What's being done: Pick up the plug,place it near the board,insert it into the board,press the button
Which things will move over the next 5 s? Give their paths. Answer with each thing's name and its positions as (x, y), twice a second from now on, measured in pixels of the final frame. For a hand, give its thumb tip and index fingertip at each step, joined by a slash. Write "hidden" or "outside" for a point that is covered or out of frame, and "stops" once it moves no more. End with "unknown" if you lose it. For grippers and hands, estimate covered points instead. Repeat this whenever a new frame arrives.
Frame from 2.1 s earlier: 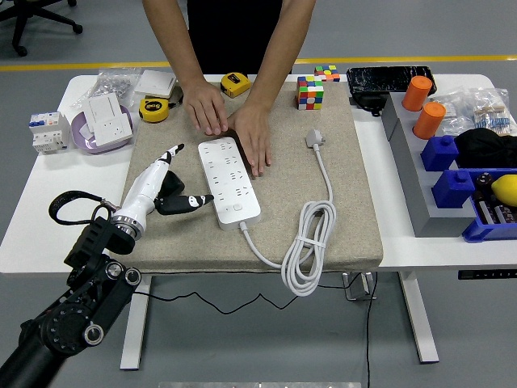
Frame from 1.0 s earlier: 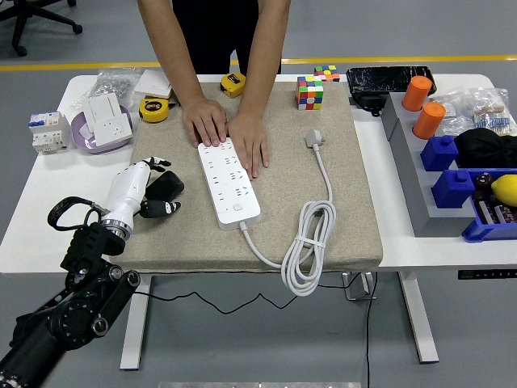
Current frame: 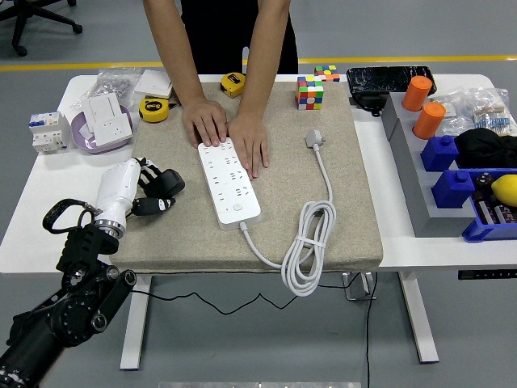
black power adapter plug: (165, 185) (196, 167) (224, 163) (212, 170) (200, 168) (200, 173) (199, 176) stops
left robot hand: (174, 200)/(161, 174) (209, 179)/(190, 156) (234, 176)/(217, 153) (222, 183)/(207, 158) (208, 179)/(195, 156) (208, 186)/(195, 161) (209, 189)/(195, 163) (209, 193)/(196, 164) (205, 195)/(193, 164) (206, 197)/(197, 165) (206, 195)/(201, 163)

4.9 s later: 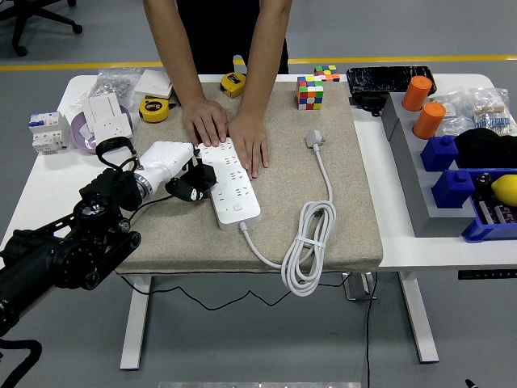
left robot hand: (206, 196)/(200, 163) (207, 194)/(202, 162) (208, 195)/(203, 162) (208, 196)/(204, 163) (208, 197)/(204, 164) (207, 196)/(204, 163) (205, 194)/(203, 159) (206, 199)/(210, 157) (206, 198)/(207, 151) (183, 134)/(176, 109) (178, 158)/(177, 147)

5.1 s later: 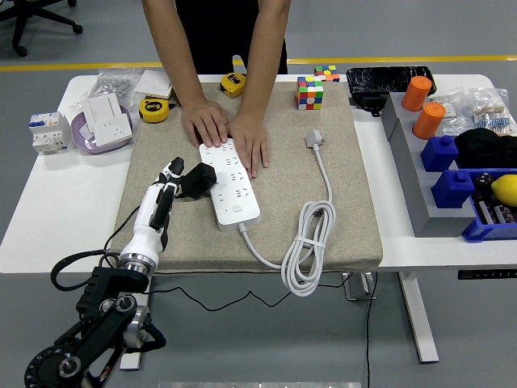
left robot hand: (178, 167)/(179, 158) (225, 180)/(206, 163) (216, 176)/(195, 157) (214, 181)/(191, 164) (228, 190)/(206, 173) (240, 193)/(220, 171) (249, 192)/(227, 163) (242, 194)/(215, 160) (236, 205)/(205, 168) (245, 206)/(215, 168) (246, 205)/(217, 166)

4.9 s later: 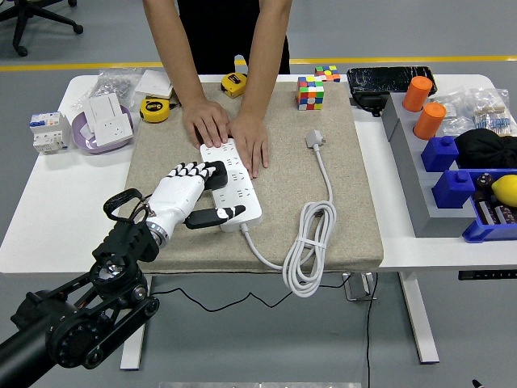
left robot hand: (245, 208)/(215, 169) (253, 192)/(227, 153) (268, 185)/(243, 136) (241, 228)/(244, 192) (231, 235)/(241, 204) (226, 237)/(237, 207) (229, 226)/(241, 196) (240, 170)/(240, 138) (211, 161)/(187, 101) (236, 205)/(235, 156) (224, 232)/(235, 203)

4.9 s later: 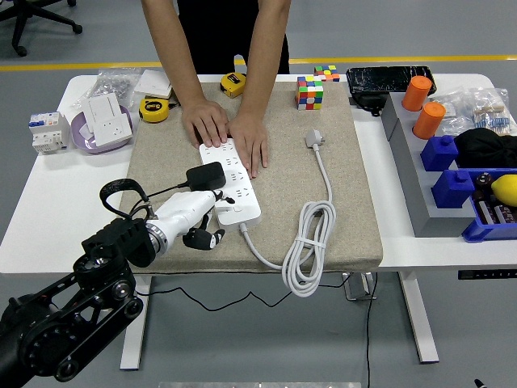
left robot hand: (223, 231)/(233, 202) (229, 235)/(240, 205) (228, 235)/(240, 206) (226, 235)/(239, 207) (225, 236)/(240, 207) (226, 224)/(240, 196) (187, 117)/(179, 88) (39, 94)/(71, 77) (0, 132)/(43, 84) (1, 124)/(44, 83) (6, 105)/(57, 86)
human hand on the left: (227, 129)/(225, 141) (227, 129)/(225, 141) (227, 129)/(225, 141) (227, 129)/(225, 141) (227, 129)/(224, 141) (227, 129)/(225, 141) (223, 123)/(221, 134) (226, 158)/(226, 183) (227, 159)/(227, 183) (225, 154)/(225, 178) (221, 138)/(220, 155)
human hand on the right: (228, 132)/(246, 167) (228, 132)/(246, 167) (228, 132)/(246, 167) (228, 132)/(246, 167) (227, 132)/(246, 167) (228, 132)/(246, 167) (220, 135)/(234, 155) (215, 137)/(226, 162) (215, 137)/(226, 162) (215, 137)/(228, 163) (218, 136)/(237, 164)

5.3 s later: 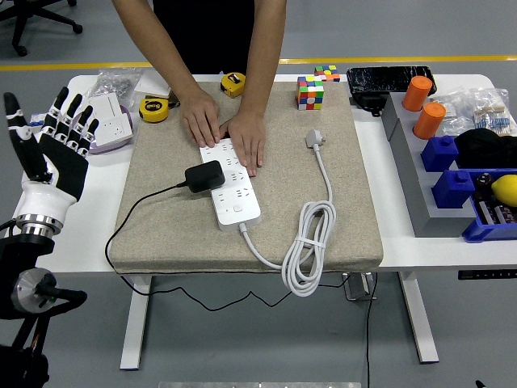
left robot hand: (9, 94)/(65, 88) (205, 132)/(191, 109) (238, 198)/(236, 141) (233, 198)/(229, 151) (230, 191)/(220, 155) (226, 186)/(213, 158) (224, 185)/(210, 159) (223, 184)/(208, 159) stops

